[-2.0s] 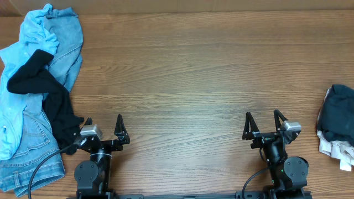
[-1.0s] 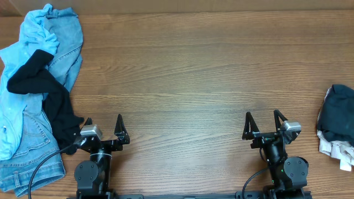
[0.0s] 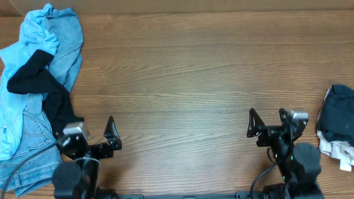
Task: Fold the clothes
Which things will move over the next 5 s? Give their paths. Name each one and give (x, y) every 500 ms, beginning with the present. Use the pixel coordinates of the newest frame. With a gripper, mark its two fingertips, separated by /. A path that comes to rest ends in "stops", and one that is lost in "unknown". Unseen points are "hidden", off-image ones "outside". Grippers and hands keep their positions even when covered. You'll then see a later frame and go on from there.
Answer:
black t-shirt: (51, 99) (51, 99) (51, 99) (54, 101) (121, 82) (168, 59) (197, 110) (195, 114) (193, 114) (182, 109) (164, 100)
light blue shirt: (17, 80) (17, 80) (17, 80) (19, 80) (25, 82) (28, 83) stops
blue denim jeans: (42, 108) (42, 108) (42, 108) (44, 107) (52, 106) (56, 106) stops
robot's left gripper: (79, 123)/(111, 117) (70, 118)/(102, 107) (52, 108)/(67, 98) (61, 99)/(61, 99) (121, 25)/(121, 25) (131, 34)/(131, 34) (125, 58)/(145, 60) (156, 80)/(172, 83) (175, 92)/(185, 97) (167, 85)/(167, 85) (134, 55)/(134, 55)
robot's right gripper: (251, 109)/(279, 110) (241, 100)/(268, 102) (240, 106)/(266, 108) (239, 107)/(265, 109) (237, 105)/(263, 108) (236, 103)/(261, 106) (235, 102)/(261, 104) (234, 105)/(260, 108) (234, 105)/(259, 108) (234, 105)/(259, 108) (216, 116)/(237, 115)

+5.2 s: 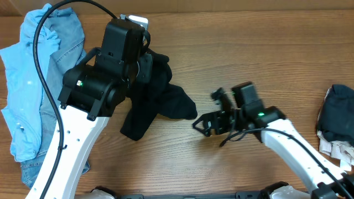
black t-shirt: (154, 95) (165, 77) (175, 67) (178, 77) (179, 99) (181, 109) (181, 109) (181, 109) (179, 106) (177, 103) (184, 80)
robot's left gripper: (136, 55)/(136, 55) (155, 27)/(155, 27) (169, 29)/(169, 29) (172, 32)/(172, 32) (116, 70)/(128, 70) (134, 88)/(154, 89) (136, 100)/(155, 100) (134, 105)/(150, 104) (148, 106)/(148, 106) (140, 84)/(140, 84) (96, 58)/(96, 58)
robot's right gripper: (194, 127)/(210, 122) (149, 129)/(167, 115) (147, 113)/(168, 101) (162, 112)/(162, 112) (242, 92)/(242, 92) (255, 105)/(255, 105) (256, 105)/(256, 105) (256, 106)/(256, 106) (256, 106)/(256, 106) (258, 96)/(258, 96) (307, 76)/(307, 76)

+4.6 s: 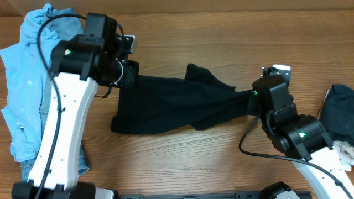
black t-shirt: (178, 102) (185, 74) (192, 47) (194, 37) (188, 55) (181, 72) stops
robot's left gripper: (133, 80)/(133, 80) (92, 61)/(92, 61) (116, 25)/(116, 25) (98, 26)/(98, 26) (108, 65)/(108, 65) stops
robot's right gripper: (263, 92)/(263, 92) (318, 78)/(318, 78) (270, 36)/(270, 36) (294, 40)/(299, 41) (271, 82)/(282, 83) (222, 96)/(230, 97) (220, 97)/(228, 98) (218, 99)/(222, 99) (218, 99)/(224, 100) (216, 98)/(223, 99) (219, 100)/(219, 100)

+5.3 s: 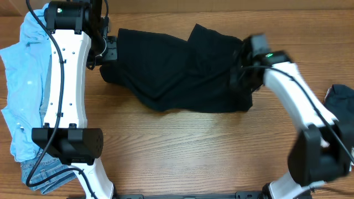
black t-shirt: (183, 71) (201, 58) (189, 62) (183, 40) (188, 44) (193, 64) (195, 74) (195, 70) (195, 70) (195, 70) (194, 73)
robot's left gripper: (108, 63)/(108, 63) (80, 50)/(80, 50) (92, 19)/(92, 19) outside (117, 79)/(117, 79) (116, 119)/(116, 119) (114, 121)/(114, 121) (111, 84)/(111, 84) (116, 82)/(116, 82) (109, 83)/(121, 79) (128, 94)/(136, 92)
robot's right gripper: (234, 83)/(234, 83) (322, 43)/(323, 43) (280, 6)/(280, 6) outside (283, 80)/(283, 80) (290, 101)/(290, 101) (288, 117)/(288, 117) (280, 72)/(280, 72) (273, 67)/(275, 67) (272, 74)/(274, 74) (266, 88)/(268, 89)

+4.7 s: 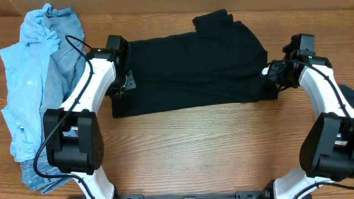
black t-shirt: (195, 70) (194, 76) (195, 83) (197, 92) stops
robot's left gripper: (119, 94)/(127, 92) (130, 99)/(138, 97) (123, 129)/(131, 128) (118, 122)/(124, 121) (92, 77)/(114, 70) (110, 61)/(125, 57) (122, 65)/(123, 65) (121, 69)/(121, 69) stops
robot's right gripper: (272, 77)/(275, 78) (265, 91)/(269, 92) (270, 119)/(276, 122) (274, 124)/(280, 126) (287, 81)/(307, 91) (285, 85)/(304, 94) (287, 76)/(303, 83) (237, 48)/(258, 48) (233, 54)/(249, 51) (240, 44)/(252, 42) (228, 49)/(243, 44)

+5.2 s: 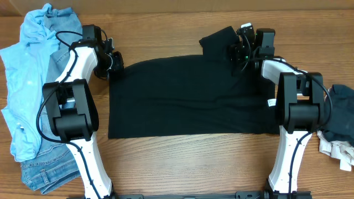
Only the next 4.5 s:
black t-shirt: (197, 93) (197, 93) (196, 96) (197, 107) (200, 112) (200, 115) stops
robot's left gripper: (122, 70)/(123, 70) (123, 72)/(123, 72) (121, 69)/(121, 69) (121, 88)/(121, 88) (119, 96)/(119, 96) (119, 105)/(119, 105) (119, 111)/(119, 111) (122, 98)/(122, 98) (115, 108)/(122, 106) (112, 112)/(121, 110)
robot's right gripper: (228, 48)/(239, 44) (236, 47)/(236, 47) (247, 54)/(249, 54) (258, 77)/(258, 77) (263, 92)/(263, 92) (273, 100)/(274, 100) (271, 105)/(273, 106) stops

